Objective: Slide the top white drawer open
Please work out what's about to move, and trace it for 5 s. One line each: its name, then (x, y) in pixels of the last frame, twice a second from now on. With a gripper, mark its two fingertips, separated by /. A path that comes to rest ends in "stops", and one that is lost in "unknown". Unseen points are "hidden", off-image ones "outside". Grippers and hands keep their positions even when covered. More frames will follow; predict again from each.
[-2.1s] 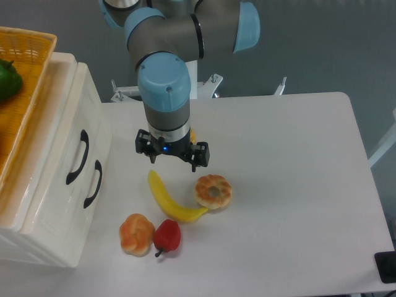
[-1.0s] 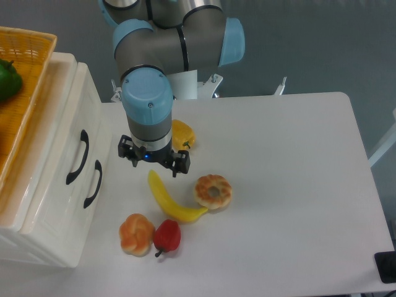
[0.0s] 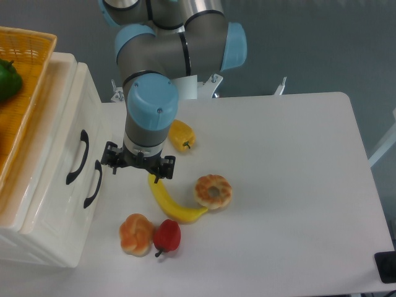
gripper: (157, 180)/(119, 172) (149, 180)/(111, 172) (144, 177)/(106, 169) (135, 175)/(96, 167) (126, 172)/(86, 162) stops

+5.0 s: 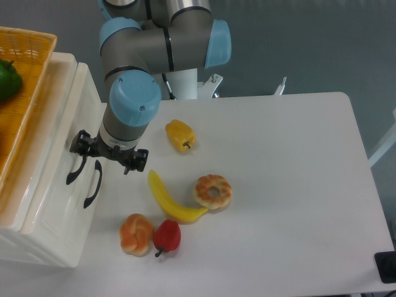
top white drawer: (36, 155) (36, 155) (36, 155) (36, 155) (38, 155) (43, 156) (50, 158) (60, 160) (73, 162) (83, 164) (86, 165)
gripper: (126, 171)/(87, 161) (124, 170)/(85, 159) (122, 171)/(83, 160) (122, 171)/(83, 160) (124, 171)/(85, 160) (132, 170)/(94, 161) (140, 171)/(102, 162) (154, 172)/(116, 165) (172, 172)/(134, 167) (182, 173)/(145, 169) (184, 175)/(147, 171)

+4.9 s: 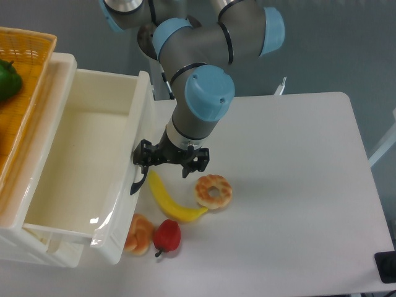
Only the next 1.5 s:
gripper: (185, 174)/(147, 171) (182, 176)/(145, 172) (183, 176)/(146, 172) (200, 178)/(163, 172)

